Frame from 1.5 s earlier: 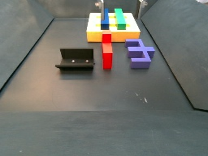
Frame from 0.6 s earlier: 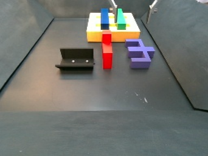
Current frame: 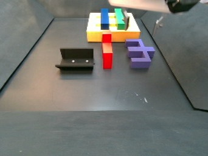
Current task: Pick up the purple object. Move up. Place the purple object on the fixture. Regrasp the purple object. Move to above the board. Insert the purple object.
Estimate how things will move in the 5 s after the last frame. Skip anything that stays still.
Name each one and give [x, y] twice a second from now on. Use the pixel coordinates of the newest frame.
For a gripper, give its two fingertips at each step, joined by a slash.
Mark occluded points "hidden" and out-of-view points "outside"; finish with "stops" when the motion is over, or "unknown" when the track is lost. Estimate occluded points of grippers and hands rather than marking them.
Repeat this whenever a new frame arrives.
gripper: [126, 28]/[151, 33] [134, 31]/[156, 38] [138, 33]/[155, 43] [143, 39]/[155, 50] [148, 40]/[157, 51] [148, 43]/[156, 54] [146, 45]/[154, 56] [144, 47]/[151, 58] [145, 48]/[151, 59] [146, 50]/[149, 55] [146, 50]/[149, 55]

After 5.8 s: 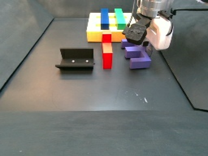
purple three-pronged block: [137, 53] [138, 44] [140, 35] [136, 28] [128, 21] [121, 15] [116, 14] [112, 13] [109, 10] [106, 8] [101, 6]
gripper: [144, 49]/[147, 54] [147, 38]/[150, 43] [147, 34]/[151, 39] [145, 19]/[149, 24] [138, 8]/[142, 13] [130, 6]/[134, 11] [123, 6]/[127, 13] outside/[124, 4] outside outside outside

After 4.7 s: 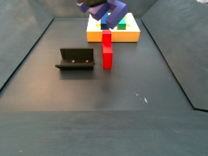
purple three-pronged block: [105, 8] [99, 4] [92, 1] [87, 1] [81, 6] [76, 12] [69, 23] [64, 34] [68, 46] [74, 50] [73, 53]
gripper: outside outside outside outside outside outside/[84, 1] [63, 9]/[74, 10] [58, 21]/[70, 22] [62, 33]/[73, 34] [69, 39]/[79, 39] [64, 41]/[83, 42]

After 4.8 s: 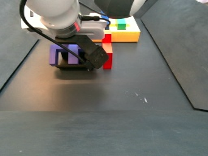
gripper: [68, 41]/[79, 42] [60, 39]/[83, 40] [57, 32]/[81, 34] [55, 34]/[80, 35] [56, 35]/[81, 36] [58, 36]/[84, 39] [59, 32]/[84, 38] [59, 34]/[84, 39] [60, 37]/[83, 40] [59, 41]/[83, 43] [59, 43]/[82, 45]

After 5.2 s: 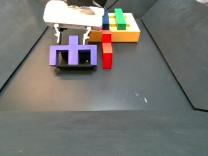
purple three-pronged block: [73, 54] [73, 54] [72, 53] [70, 52] [69, 50] [69, 46] [66, 32] hidden hidden hidden hidden
gripper: [59, 44]/[83, 46] [60, 44]/[83, 46] [58, 43]/[81, 46] [65, 43]/[75, 44] [65, 42]/[76, 43] [66, 41]/[77, 42] [61, 16]/[73, 17] outside outside outside outside

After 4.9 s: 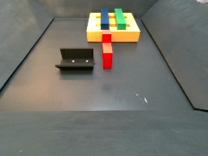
purple three-pronged block: hidden hidden [113, 0] [113, 2] [113, 3] [112, 3] [112, 5] [113, 7] [112, 8] stops
gripper: outside outside outside outside outside outside outside outside [108, 1]/[115, 1] stops

